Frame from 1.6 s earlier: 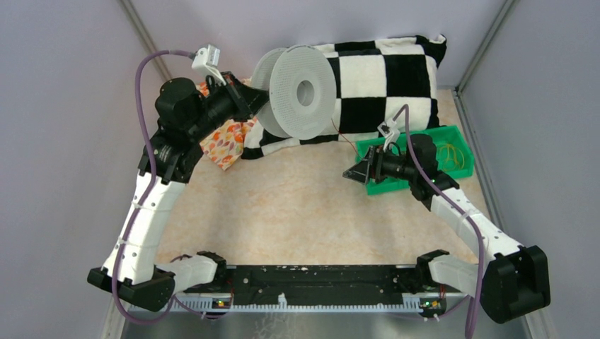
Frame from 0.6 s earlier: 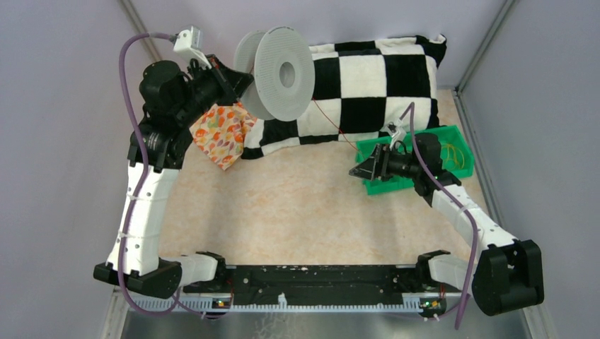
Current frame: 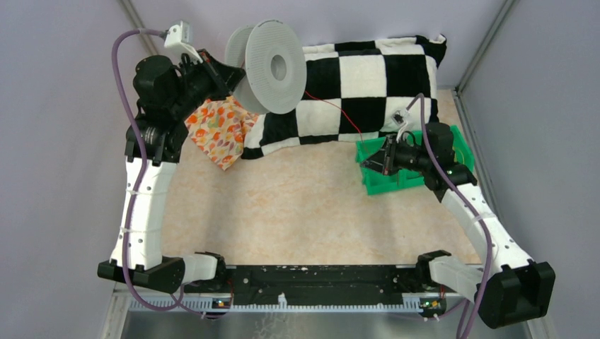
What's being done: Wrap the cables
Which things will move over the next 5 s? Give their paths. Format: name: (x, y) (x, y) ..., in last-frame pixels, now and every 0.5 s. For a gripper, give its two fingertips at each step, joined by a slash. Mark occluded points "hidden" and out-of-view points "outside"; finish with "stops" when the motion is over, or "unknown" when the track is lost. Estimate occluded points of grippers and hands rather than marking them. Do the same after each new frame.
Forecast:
light grey spool: (266, 66) (274, 80) (283, 93) (287, 99) (289, 106) (289, 110) (291, 107) (279, 93) (266, 93) (267, 116) (278, 130)
thin red cable: (346, 116) (364, 93) (381, 69) (386, 61) (386, 71) (377, 109) (375, 105) (346, 135) (313, 175) (304, 173) (314, 169)
robot's left gripper: (242, 70)/(242, 70) (254, 90)/(254, 90) (259, 94)/(259, 94) (265, 100)/(265, 100) (268, 110)/(268, 110) (268, 110)/(268, 110) (270, 108)/(270, 108) (265, 90)/(265, 90) (239, 95)/(239, 95) (252, 118)/(252, 118) (265, 130)/(265, 130)
robot's right gripper: (361, 163)/(361, 163) (379, 116)/(379, 116) (409, 67)/(409, 67) (426, 45)/(426, 45) (402, 121)/(402, 121) (403, 116)/(403, 116) (406, 88)/(406, 88) (345, 163)/(345, 163) (298, 187)/(298, 187) (284, 162)/(284, 162) (290, 146)/(291, 146)

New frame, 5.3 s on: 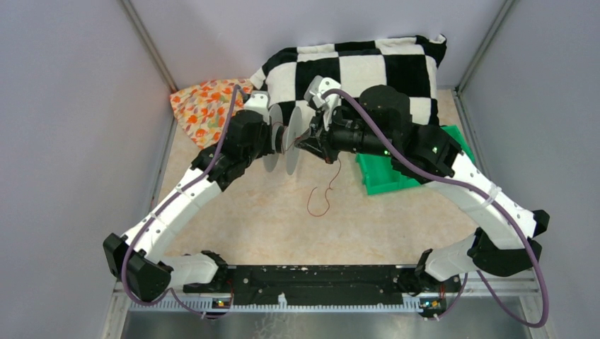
light grey spool: (283, 139) (299, 167) (314, 175) (327, 160) (326, 133) (308, 99) (302, 91) stops
thin red cable: (318, 169) (329, 162) (337, 171) (341, 184) (345, 189) (337, 164) (327, 145) (325, 139) (322, 141) (326, 142) (330, 146)
robot's left gripper: (269, 136)/(269, 136) (286, 158)/(286, 158) (298, 166)/(298, 166) (305, 151)/(305, 151) (302, 131)/(302, 131) (282, 101)/(282, 101) (274, 91)/(274, 91) stops
robot's right gripper: (295, 143)/(295, 143) (322, 124)/(322, 124) (347, 142)/(347, 142) (346, 169)/(347, 169) (333, 180)/(338, 178) (329, 179)/(339, 175) (329, 179)/(339, 176) (328, 179)/(338, 176) (328, 173)/(340, 168) (323, 165)/(337, 161) (325, 157)/(329, 156)

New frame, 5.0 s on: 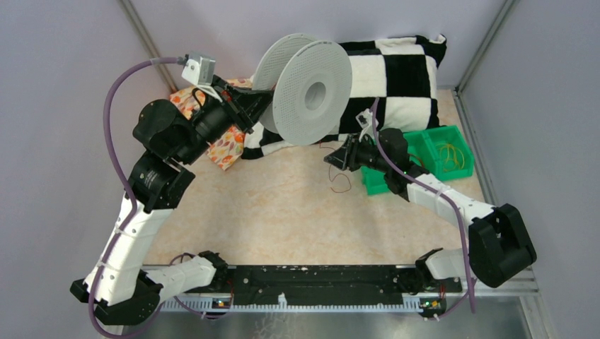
light grey spool: (303, 89) (292, 83) (278, 100) (277, 121) (294, 136) (323, 170) (331, 187) (330, 175) (330, 163) (321, 144) (318, 127)
thin red cable: (330, 146) (329, 141) (323, 150) (317, 155) (317, 156) (337, 159) (338, 177) (333, 169) (334, 162) (331, 155) (331, 143)
robot's left gripper: (274, 90)/(274, 90) (268, 88)/(268, 88) (263, 108)/(263, 108) (261, 121)/(261, 121) (277, 134)/(277, 134) (314, 164)/(314, 164) (315, 179)/(315, 179) (309, 168)/(309, 168) (309, 155)/(309, 155) (299, 140)/(299, 140) (295, 123)/(295, 123)
robot's right gripper: (325, 157)/(330, 156) (332, 165)/(332, 165) (331, 185)/(331, 185) (321, 160)/(321, 160) (307, 163)/(307, 163) (341, 132)/(341, 132) (364, 147)/(364, 147) (366, 158)/(366, 158) (351, 173)/(360, 168) (351, 173)/(367, 165) (363, 161)/(381, 153)

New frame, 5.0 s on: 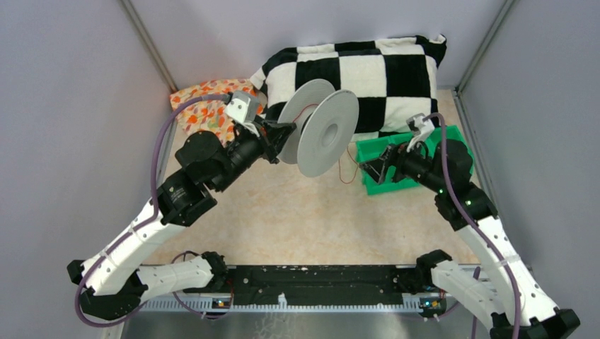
light grey spool: (318, 127) (315, 113) (314, 109) (316, 109) (317, 109) (318, 108) (318, 108) (313, 104) (314, 138) (317, 164) (323, 187)
thin red cable: (331, 143) (324, 125) (322, 119) (322, 118) (322, 120) (323, 119) (323, 118) (317, 122) (309, 151) (315, 164) (323, 179)
robot's left gripper: (294, 123)/(294, 123) (293, 114)/(293, 114) (291, 108)/(291, 108) (293, 108)/(293, 108) (294, 108)/(294, 108) (294, 107)/(294, 107) (297, 107)/(297, 107) (294, 105)/(294, 105) (297, 126)/(297, 126) (303, 158)/(303, 158) (311, 175)/(311, 175)
robot's right gripper: (361, 163)/(379, 155) (366, 161)/(378, 160) (346, 158)/(356, 158) (338, 154)/(345, 155) (337, 151)/(343, 152) (347, 156)/(358, 155) (336, 151)/(347, 150) (336, 148)/(336, 148) (305, 186)/(305, 186) (307, 173)/(307, 173) (325, 163)/(325, 163)

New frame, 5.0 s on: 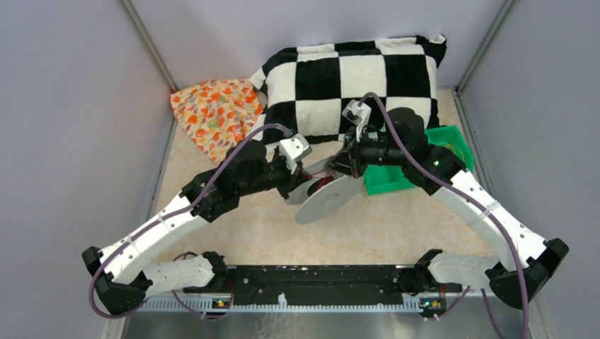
light grey spool: (323, 188) (325, 197) (330, 203) (330, 207) (327, 210) (326, 206) (320, 195) (311, 191) (310, 182) (310, 181) (320, 184)
thin red cable: (323, 180) (327, 189) (331, 193) (331, 196) (328, 199) (326, 195) (320, 184) (312, 188) (311, 183) (312, 183) (326, 186)
robot's left gripper: (311, 176)/(311, 176) (314, 184)/(314, 184) (324, 190)/(324, 190) (319, 188)/(319, 188) (317, 191)/(317, 191) (316, 188)/(316, 188) (304, 173)/(304, 173) (299, 178)/(299, 178) (294, 174)/(294, 174) (288, 177)/(292, 173) (275, 178)/(285, 173)
robot's right gripper: (326, 165)/(326, 165) (348, 182)/(348, 182) (349, 194)/(349, 194) (345, 204)/(345, 200) (351, 212)/(352, 200) (364, 203)/(368, 188) (382, 185)/(404, 159) (385, 164)/(415, 151) (380, 157)/(408, 152) stops

